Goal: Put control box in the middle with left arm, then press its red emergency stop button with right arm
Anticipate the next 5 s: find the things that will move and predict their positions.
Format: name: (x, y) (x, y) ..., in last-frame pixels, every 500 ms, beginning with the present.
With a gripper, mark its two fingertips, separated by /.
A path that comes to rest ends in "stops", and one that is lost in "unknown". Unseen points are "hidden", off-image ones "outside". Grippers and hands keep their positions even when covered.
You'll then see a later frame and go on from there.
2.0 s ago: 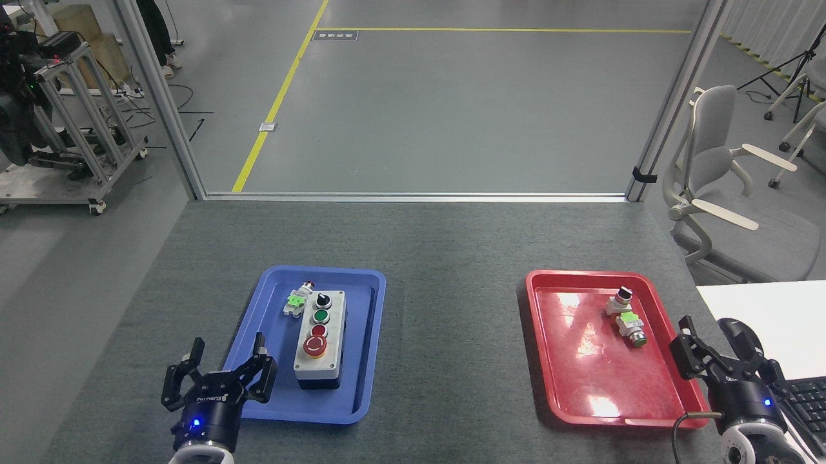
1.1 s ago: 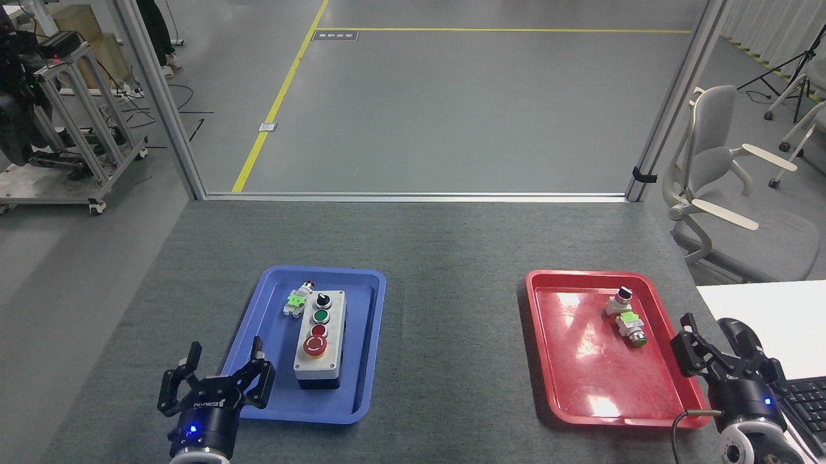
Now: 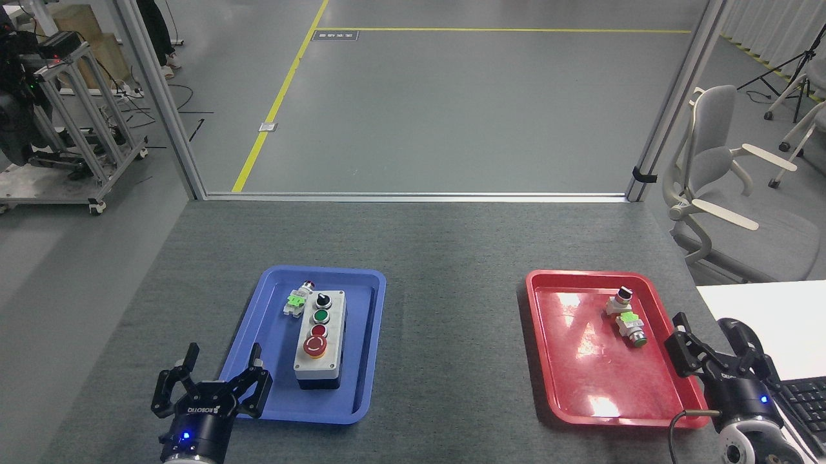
robot's left gripper: (193, 345)/(251, 343) (203, 343)/(260, 344) (206, 342)/(262, 343) (206, 337)/(262, 339) (213, 340)/(263, 339) (257, 360)/(306, 360) (282, 354)/(333, 353) (279, 351)/(329, 350) (281, 352)/(329, 352) (286, 346)/(334, 345) (290, 352)/(337, 351)

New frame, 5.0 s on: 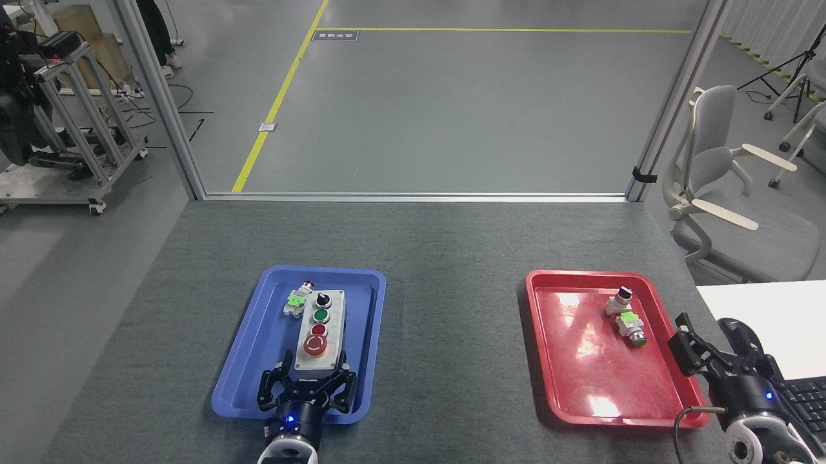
grey control box with buttons: (320, 339) (321, 338) (353, 314) (430, 307) (424, 326) (428, 340) (418, 357) stops
robot's left gripper: (289, 351)/(337, 351) (309, 354)/(328, 353) (325, 322)/(336, 323) (443, 327)/(443, 327) (414, 344)/(414, 344) (423, 358)/(423, 358) (413, 372)/(413, 372) (388, 380)/(437, 381) (391, 377)/(443, 377) (384, 366)/(439, 362) (275, 306)/(326, 299)
robot's right gripper: (734, 329)/(683, 317) (732, 329)/(682, 317) (732, 329)/(682, 317) (733, 328)/(682, 316) (733, 329)/(682, 317) (734, 327)/(683, 315) (734, 327)/(683, 315) (738, 325)/(687, 312) (737, 322)/(692, 310) (713, 284)/(713, 284) (533, 257)/(533, 257)

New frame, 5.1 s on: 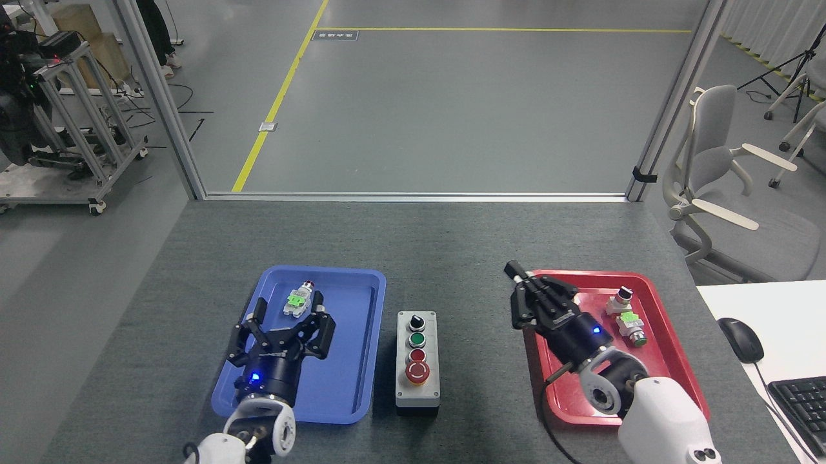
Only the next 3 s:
robot's left gripper: (259, 301)/(310, 293) (183, 292)/(231, 289) (148, 309)/(199, 304) (147, 310)/(199, 306) (146, 308)/(198, 306) (171, 319)/(221, 318) (251, 330)/(299, 330)
robot's right gripper: (508, 267)/(508, 267) (422, 329)/(422, 329) (414, 345)/(414, 345) (415, 360)/(415, 360) (419, 361)/(410, 370) (567, 248)/(534, 247) (675, 328)/(631, 326)

